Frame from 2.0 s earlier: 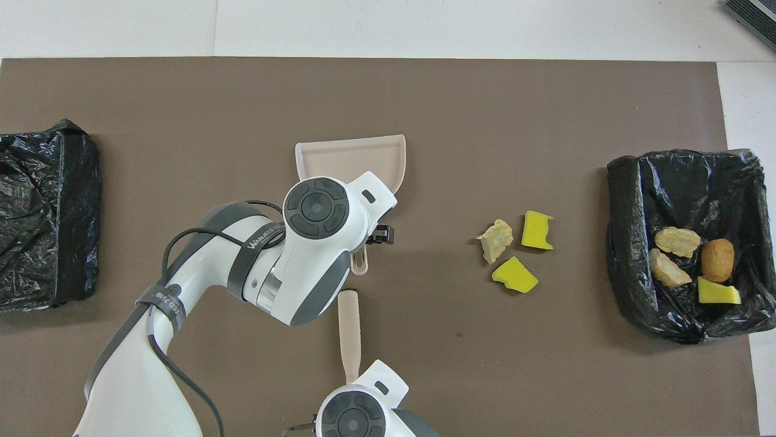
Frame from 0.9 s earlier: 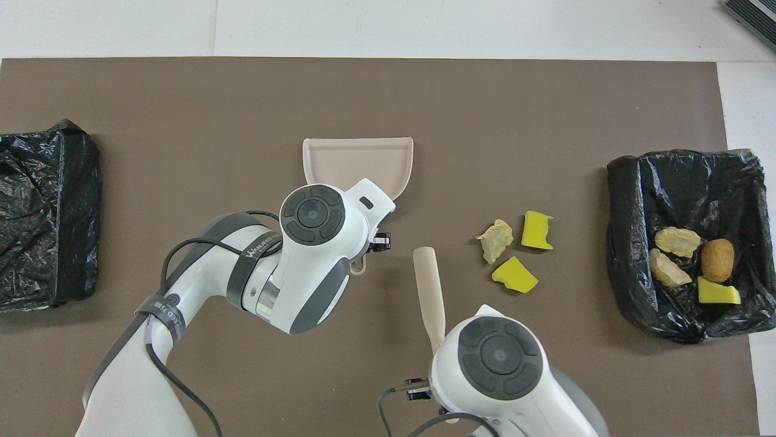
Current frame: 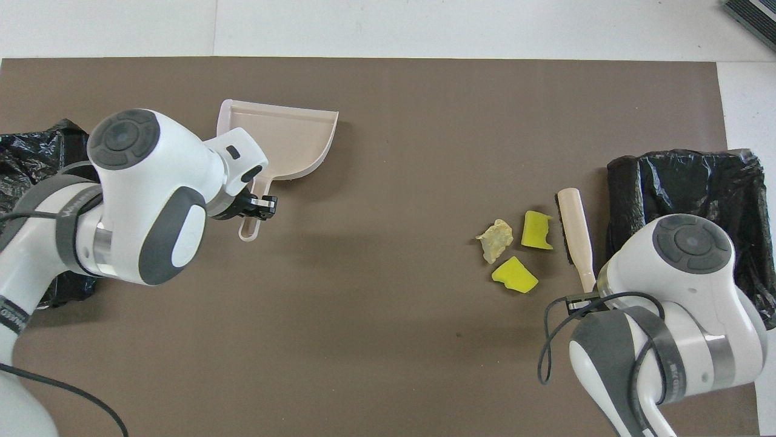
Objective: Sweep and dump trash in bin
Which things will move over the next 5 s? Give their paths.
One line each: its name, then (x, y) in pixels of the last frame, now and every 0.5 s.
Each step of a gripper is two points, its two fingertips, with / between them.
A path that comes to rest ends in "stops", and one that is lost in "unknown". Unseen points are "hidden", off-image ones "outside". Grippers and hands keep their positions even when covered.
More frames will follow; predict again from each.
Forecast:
beige dustpan: (273, 153) (260, 169) (299, 224) (326, 265) (340, 261) (342, 261) (356, 265) (361, 260) (355, 251) (329, 244) (258, 213)
beige hand brush: (581, 259) (551, 279) (484, 294) (468, 301) (499, 291) (499, 304) (446, 311) (405, 312) (405, 311) (436, 315) (421, 329)
yellow sponge piece: (537, 231) (522, 235) (465, 247) (450, 251) (461, 249) (460, 249) (427, 249) (385, 232) (362, 215) (338, 207) (265, 173)
yellow sponge piece: (514, 276) (509, 276) (453, 283) (434, 286) (436, 286) (436, 286) (411, 286) (378, 285) (361, 278) (334, 272) (263, 244)
crumpled beige food scrap: (495, 240) (490, 241) (441, 249) (426, 250) (429, 252) (428, 252) (403, 250) (378, 246) (362, 236) (337, 227) (267, 198)
robot's left gripper: (264, 212)/(248, 211) (198, 225)/(186, 215) (217, 252)/(212, 236) (247, 280)/(246, 263) (263, 281)/(260, 264) (266, 283)/(263, 267) (279, 290)/(277, 274) (285, 285)/(283, 269) (282, 275)/(279, 259) (247, 264)/(245, 248) (161, 234)/(158, 217)
robot's right gripper: (602, 313)/(588, 314) (572, 329)/(559, 331) (494, 349)/(482, 349) (475, 354)/(462, 353) (513, 345)/(499, 346) (515, 359)/(502, 360) (459, 367)/(447, 368) (405, 371)/(392, 371) (431, 371)/(417, 375) (467, 381)/(452, 384) (421, 396)/(406, 396)

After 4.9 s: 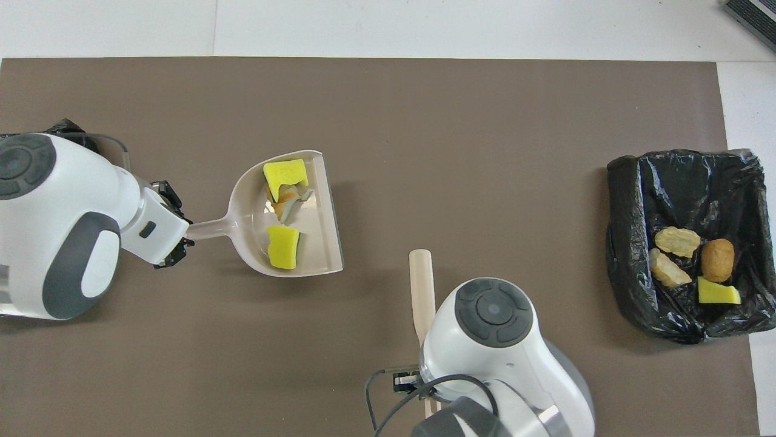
beige dustpan: (278, 216) (185, 203) (79, 217) (15, 217) hidden hidden hidden hidden (24, 221) (115, 216) (183, 199)
beige hand brush: (426, 325) (402, 341) (392, 347) (397, 344) stops
yellow sponge piece: (285, 176) (192, 160) (83, 172) (15, 171) (8, 175) (20, 186) hidden hidden hidden (15, 188) hidden
yellow sponge piece: (283, 246) (191, 236) (85, 252) hidden hidden hidden hidden hidden hidden hidden hidden
crumpled beige food scrap: (286, 202) (196, 187) (91, 201) (18, 195) (3, 196) (8, 206) hidden hidden hidden hidden hidden
robot's left gripper: (183, 239)/(181, 223) (83, 225)/(81, 207) outside outside outside outside outside outside outside outside (102, 263)/(88, 250)
robot's right gripper: (436, 393)/(421, 393) (401, 402)/(387, 402) (404, 404)/(390, 404) (407, 400)/(389, 401) (435, 361)/(387, 363) (493, 277)/(444, 274) (535, 231)/(481, 227) (648, 204)/(579, 202) (750, 200)/(677, 196) (760, 200)/(688, 196) (760, 202)/(687, 197)

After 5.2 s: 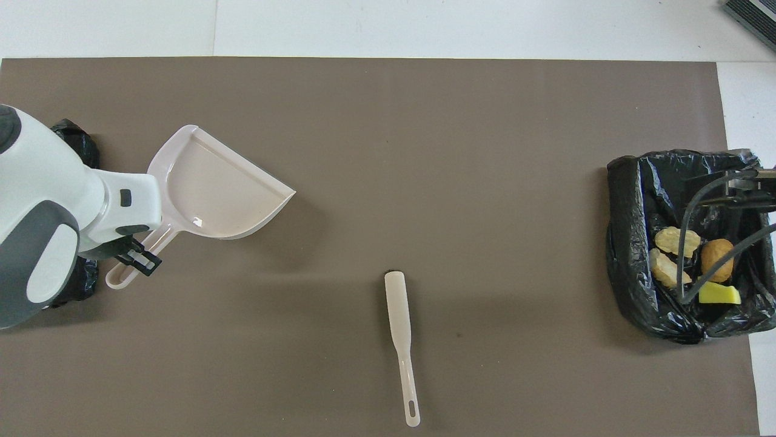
beige dustpan: (207, 191) (273, 182) (339, 174) (350, 174) (361, 175) (370, 176) stops
robot's left gripper: (140, 264)/(125, 253) (259, 259)/(241, 255) (341, 238)/(325, 238) (372, 229)/(356, 230) (390, 233)/(375, 236) (395, 230)/(369, 235) (373, 217)/(327, 226) (293, 203)/(243, 207) (187, 199)/(134, 197) (121, 206)/(65, 199) (102, 220)/(43, 208)
robot's right gripper: (759, 203)/(686, 199) outside/(718, 207) outside/(715, 221) outside/(709, 223) stops

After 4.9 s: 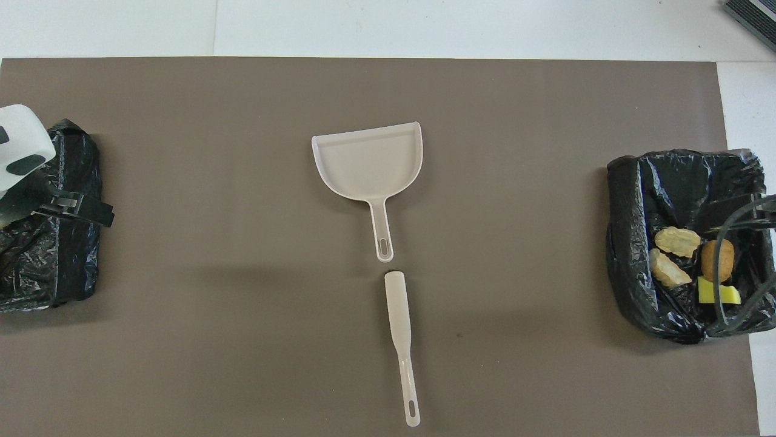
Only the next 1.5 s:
robot's left gripper: (106, 218)/(48, 208) (91, 218)/(29, 205) (81, 208)/(16, 197) (75, 209)/(9, 198)

